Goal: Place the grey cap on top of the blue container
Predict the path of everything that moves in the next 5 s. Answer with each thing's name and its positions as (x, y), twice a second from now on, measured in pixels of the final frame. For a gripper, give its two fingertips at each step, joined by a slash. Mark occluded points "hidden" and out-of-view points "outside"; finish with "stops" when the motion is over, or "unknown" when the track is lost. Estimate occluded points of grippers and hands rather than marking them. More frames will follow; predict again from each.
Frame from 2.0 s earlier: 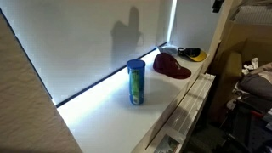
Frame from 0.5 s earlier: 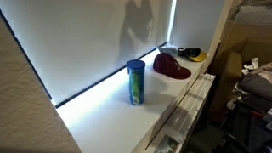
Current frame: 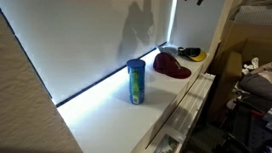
gripper: (197, 5)/(185, 2) (189, 29)/(176, 28) (193, 29)/(181, 27) (197, 32)/(184, 33) (203, 30)/(191, 33) (204, 33)/(191, 35) (212, 42)/(200, 43) (208, 40)/(196, 40) (189, 38)/(179, 34) (184, 40)/(175, 37) (178, 49)/(168, 47)

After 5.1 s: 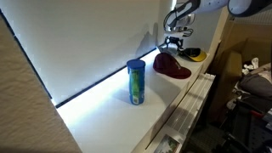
gripper: (177, 51)/(167, 49) (176, 50)/(167, 47) (178, 48)/(171, 44) (176, 52)/(169, 47) (177, 53)/(171, 48) (179, 54)/(173, 49) (176, 52)/(174, 50) (174, 52)/(174, 52) (172, 53)/(169, 52) (173, 52)/(168, 48) (179, 46)/(174, 40)

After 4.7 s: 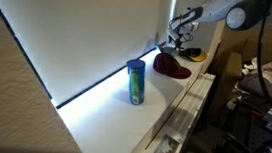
gripper: (175, 49)/(170, 43) (180, 46)/(176, 40) (178, 45)/(173, 38) (173, 46)/(168, 39) (169, 48)/(164, 41) (173, 47)/(169, 40) (173, 51)/(167, 45) (173, 49)/(169, 42) (173, 50)/(169, 44) (175, 54)/(171, 48) (173, 52)/(171, 49)

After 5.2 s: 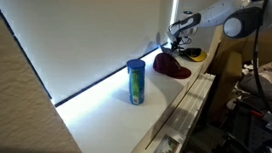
grey cap: (169, 51) (168, 45) (166, 38) (162, 32) (157, 25) (160, 26) (165, 34) (166, 39) (163, 34) (160, 33) (157, 31)
gripper: (173, 52)/(172, 50) (171, 50)/(171, 49) (165, 33)/(165, 33) (160, 21)/(160, 21) (156, 17)/(155, 16) (160, 17)/(160, 17) (164, 25)/(163, 25) (170, 40)/(169, 40) (167, 6)/(166, 6) outside (156, 12)/(155, 12)

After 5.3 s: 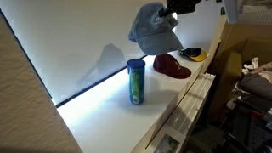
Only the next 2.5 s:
grey cap: (155, 30) (152, 44) (149, 53) (145, 62) (142, 72) (139, 82)
gripper: (161, 15)/(160, 14) (157, 27)/(156, 26) (151, 41)/(150, 41) (147, 43)/(146, 43) (146, 58)/(144, 60) (146, 58)/(144, 60)

